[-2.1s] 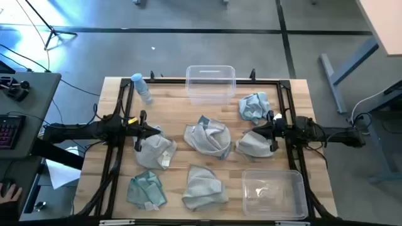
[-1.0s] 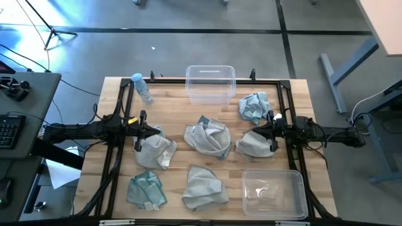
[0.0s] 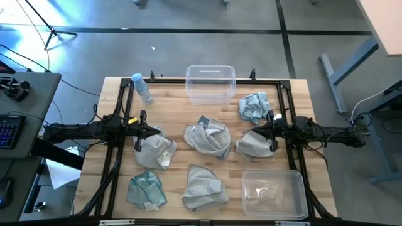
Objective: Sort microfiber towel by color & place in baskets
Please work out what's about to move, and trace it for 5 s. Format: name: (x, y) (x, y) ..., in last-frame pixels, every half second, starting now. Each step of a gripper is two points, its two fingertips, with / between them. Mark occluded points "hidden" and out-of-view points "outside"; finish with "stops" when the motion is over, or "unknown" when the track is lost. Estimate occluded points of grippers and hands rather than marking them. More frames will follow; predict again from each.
robot's right gripper: (252, 130)/(252, 130) (252, 130)/(252, 130) (252, 127)/(252, 127) (252, 127)/(252, 127) (260, 115)/(260, 115) (267, 99)/(267, 99) (272, 96)/(273, 96) (263, 106)/(269, 107) (256, 115)/(266, 116) (257, 111)/(266, 112) (257, 117)/(264, 116)

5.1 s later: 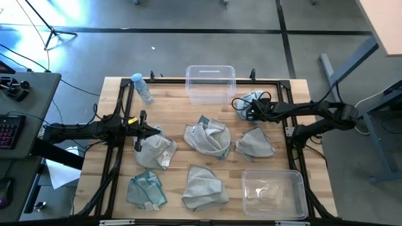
light blue microfiber towel: (253, 107) (254, 109) (247, 77) (222, 68) (209, 79) (206, 88) stops
robot's left gripper: (161, 132)/(161, 132) (161, 132)/(161, 132) (161, 132)/(161, 132) (161, 132)/(161, 132) (161, 132)/(161, 132) (161, 132)/(161, 132) (161, 130)/(161, 130) (160, 126)/(160, 126) (176, 118)/(176, 118) (208, 128)/(208, 128) (215, 126)/(217, 130)
robot's right gripper: (257, 117)/(262, 117) (264, 109)/(264, 109) (259, 72)/(259, 72) (222, 62)/(222, 62) (210, 78)/(210, 78) (208, 81)/(213, 81) (220, 86)/(226, 84) (241, 104)/(241, 104) (259, 116)/(259, 116) (266, 119)/(266, 119) (266, 123)/(266, 123)

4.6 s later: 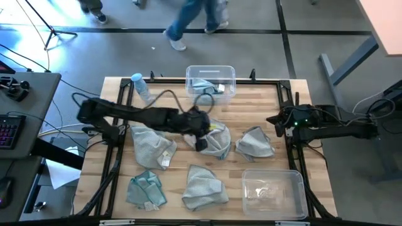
gray microfiber towel: (209, 137) (209, 137) (209, 137) (209, 136) (207, 127) (206, 118) (215, 119) (218, 121) (224, 123) (237, 126) (252, 135)
robot's left gripper: (213, 129)/(213, 129) (213, 125)/(216, 130) (207, 126)/(212, 130) (209, 134)/(212, 139) (211, 126)/(211, 126) (206, 99)/(206, 99) (220, 96)/(220, 96) (230, 102)/(230, 102) (228, 101)/(229, 102) (210, 106)/(212, 112) (202, 118)/(202, 124)
robot's right gripper: (266, 120)/(266, 120) (266, 123)/(266, 123) (266, 123)/(266, 123) (266, 123)/(266, 123) (266, 120)/(266, 120) (248, 116)/(249, 112) (227, 117)/(228, 108) (212, 118)/(216, 107) (214, 113)/(214, 113) (228, 118)/(228, 118) (252, 132)/(252, 132)

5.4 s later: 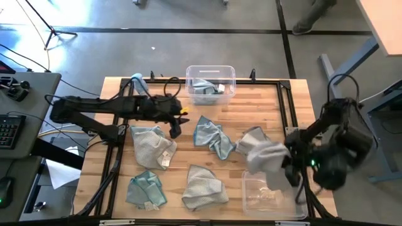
gray microfiber towel: (269, 163) (265, 174) (265, 183) (270, 190) (269, 191) stops
robot's left gripper: (188, 114)/(189, 119) (186, 115)/(188, 120) (187, 115)/(188, 120) (188, 116)/(188, 121) (187, 116)/(188, 121) (180, 115)/(180, 121) (170, 114)/(170, 119) (173, 119)/(173, 124) (190, 126)/(190, 131) (214, 128)/(214, 133) (215, 131)/(216, 135)
robot's right gripper: (272, 164)/(272, 164) (274, 195)/(274, 195) (268, 197)/(268, 197) (267, 199)/(267, 199) (270, 192)/(273, 191) (269, 192)/(276, 190) (262, 175)/(266, 174) (245, 148)/(245, 148) (243, 135)/(243, 135) (249, 128)/(249, 128) (250, 131)/(250, 131)

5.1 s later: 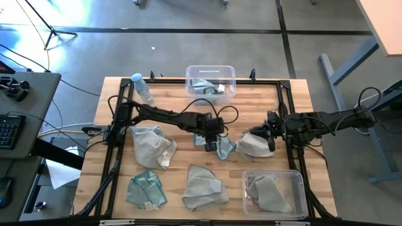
blue teal-edged microfiber towel: (213, 138) (215, 137) (212, 112) (207, 80) (210, 76) (213, 83) stops
robot's left gripper: (215, 133)/(216, 137) (214, 131)/(214, 131) (215, 93)/(215, 93) (208, 47)/(208, 47) (216, 61)/(216, 61) (209, 72)/(209, 72) (207, 78)/(209, 82) (208, 75)/(211, 80) (212, 114)/(212, 114) (203, 131)/(203, 131) (181, 129)/(181, 129)
robot's right gripper: (250, 132)/(250, 132) (250, 132)/(250, 132) (250, 130)/(250, 130) (248, 125)/(248, 125) (246, 120)/(246, 120) (246, 118)/(246, 118) (246, 118)/(246, 118) (247, 118)/(247, 118) (246, 122)/(246, 122) (248, 133)/(248, 133) (252, 143)/(254, 139)

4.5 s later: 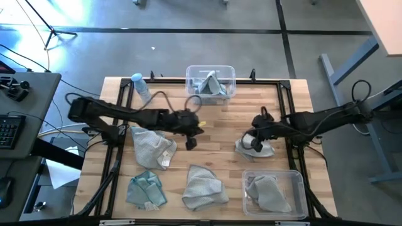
gray microfiber towel: (255, 144) (255, 144) (255, 145) (251, 144) (248, 138) (247, 133) (256, 151) (271, 185) (278, 204) (274, 201) (270, 197)
robot's left gripper: (203, 131)/(203, 131) (181, 129)/(181, 129) (176, 129)/(176, 129) stops
robot's right gripper: (248, 133)/(248, 133) (252, 143)/(254, 139) (253, 147)/(255, 141) (254, 145)/(254, 144) (253, 132)/(253, 132) (254, 120)/(254, 120) (266, 154)/(266, 154) (284, 197)/(284, 197) (297, 199)/(297, 199) (264, 175)/(264, 175) (279, 190)/(279, 190)

